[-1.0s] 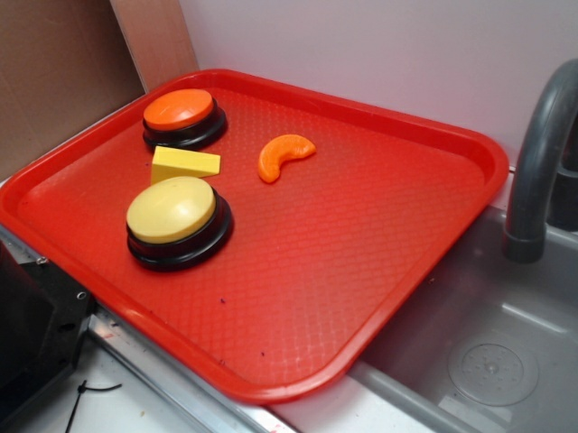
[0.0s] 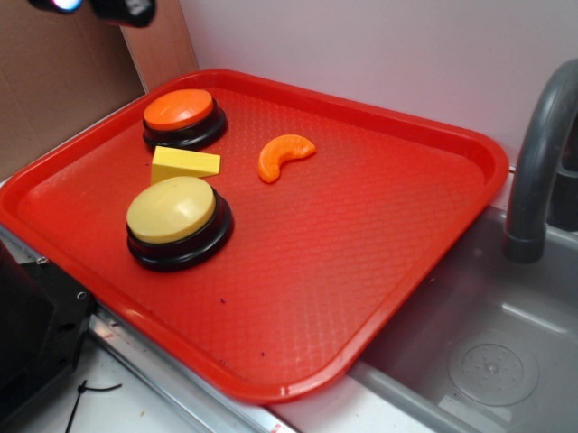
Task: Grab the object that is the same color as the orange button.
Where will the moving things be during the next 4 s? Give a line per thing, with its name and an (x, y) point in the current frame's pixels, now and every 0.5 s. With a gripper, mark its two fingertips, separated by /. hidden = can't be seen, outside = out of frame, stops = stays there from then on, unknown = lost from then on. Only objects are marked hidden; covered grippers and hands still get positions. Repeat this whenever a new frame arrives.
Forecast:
orange toy fruit slice: (283, 155) (283, 155) (283, 155) (283, 155) (282, 155) (280, 155) (269, 134) (245, 86) (221, 38)
robot's right gripper: (75, 15)/(135, 24) (196, 82)/(259, 93) (240, 131)/(300, 146) (253, 149)/(312, 162) (251, 162)/(308, 170) (266, 164)/(300, 167) (262, 166)/(294, 170) (232, 145)/(261, 148) (215, 44)/(246, 45)

